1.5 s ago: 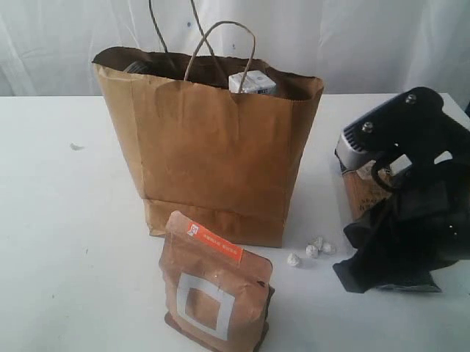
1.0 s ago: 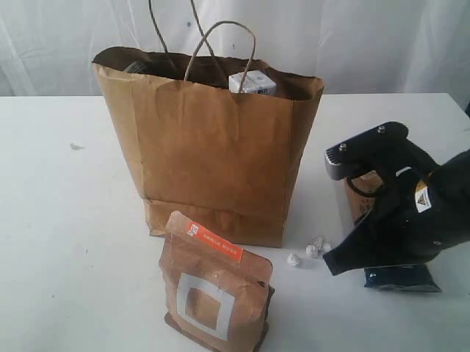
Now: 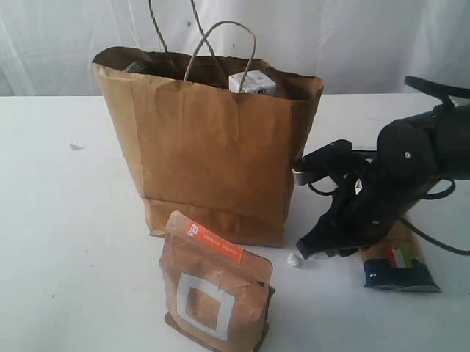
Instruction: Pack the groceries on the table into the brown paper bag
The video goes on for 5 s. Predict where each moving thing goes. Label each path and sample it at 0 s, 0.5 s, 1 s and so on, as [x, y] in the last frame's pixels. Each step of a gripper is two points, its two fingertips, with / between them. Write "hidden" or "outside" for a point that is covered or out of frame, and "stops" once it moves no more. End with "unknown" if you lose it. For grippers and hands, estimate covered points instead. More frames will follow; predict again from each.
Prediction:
robot's right gripper: [324, 252]/[342, 242] [326, 249]/[343, 239] [326, 256]/[342, 245] [324, 259]/[337, 250] [333, 246]/[339, 242] [358, 192]/[363, 189] [300, 67]/[305, 64] [270, 82]/[297, 69] [284, 41]/[320, 24] [370, 147]/[410, 126] [366, 258]/[402, 243]

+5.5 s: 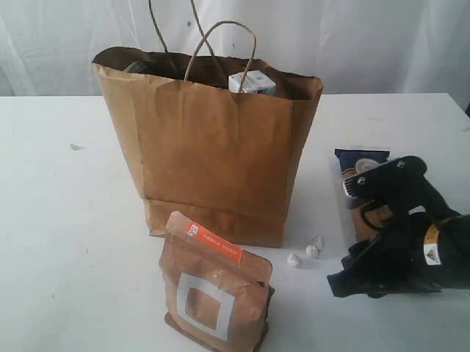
brown paper bag with handles: [210, 142] [210, 142] [208, 142] [206, 142] [205, 142] [203, 142] [202, 142] [198, 143] [200, 145] stops
robot's right gripper: [347, 268]/[380, 254] [314, 233]/[344, 222] [307, 246]/[330, 238] [311, 243]/[332, 235] [303, 242]/[324, 233] [300, 252]/[317, 245] [307, 254]/[315, 250] [312, 246]/[316, 244] [289, 264]/[300, 254] [286, 280]/[303, 260] [282, 270]/[299, 251]

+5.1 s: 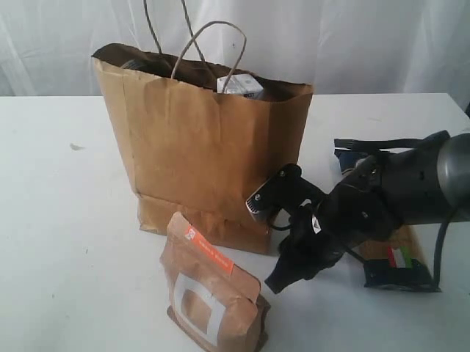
robot's right gripper: [286, 267]/[303, 249] [284, 264]/[301, 246] [279, 266]/[296, 249] [285, 270]/[294, 263] [300, 257]/[306, 253] [283, 51]/[291, 48] [257, 62]/[263, 60] [253, 89]/[267, 83] outside [390, 170]/[443, 151] [359, 203]/[405, 200]

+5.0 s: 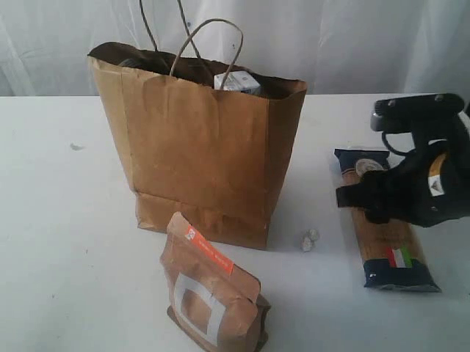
robot's right gripper: [359, 203]/[405, 200] [312, 219]/[344, 215] [302, 228]/[332, 225] [300, 233]/[327, 230] [306, 236]/[321, 235] [309, 224]/[317, 223] [332, 160]/[339, 159] [326, 53]/[333, 51] [270, 69]/[276, 68] [257, 57]/[295, 49] [349, 168]/[390, 154]

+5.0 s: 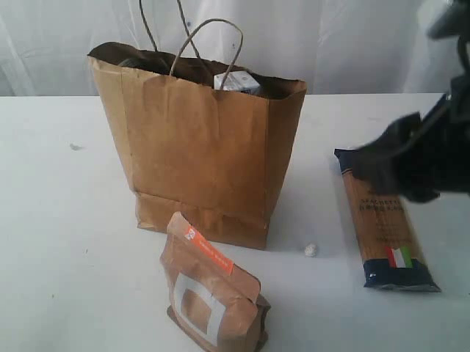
robot's right gripper: [349, 168]/[390, 154] [318, 249]/[352, 236] [291, 256]/[322, 247] [292, 264]/[321, 254] [305, 256]/[316, 252] [309, 151]/[319, 148] [298, 57]/[308, 55] [256, 81]/[264, 79] [267, 44]/[310, 29] [269, 171]/[312, 134] [194, 276]/[233, 224]

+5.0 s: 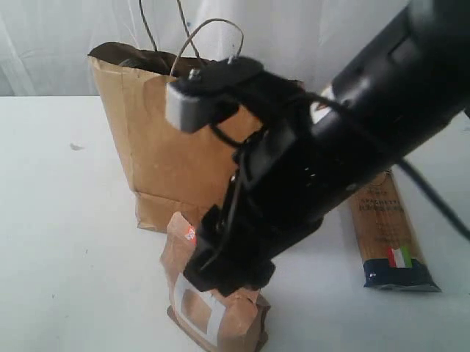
brown pouch with orange label: [213, 291] [213, 291] [211, 285] [247, 176] [282, 67] [280, 5] [243, 7] [219, 8] [188, 23] [181, 38] [166, 45]
robot's right gripper: [194, 276]/[233, 224] [200, 314]/[232, 270] [209, 301]/[229, 276] [267, 125]/[293, 103] outside outside outside outside [183, 8]/outside [176, 27]/[199, 11] [155, 34]/[178, 19]

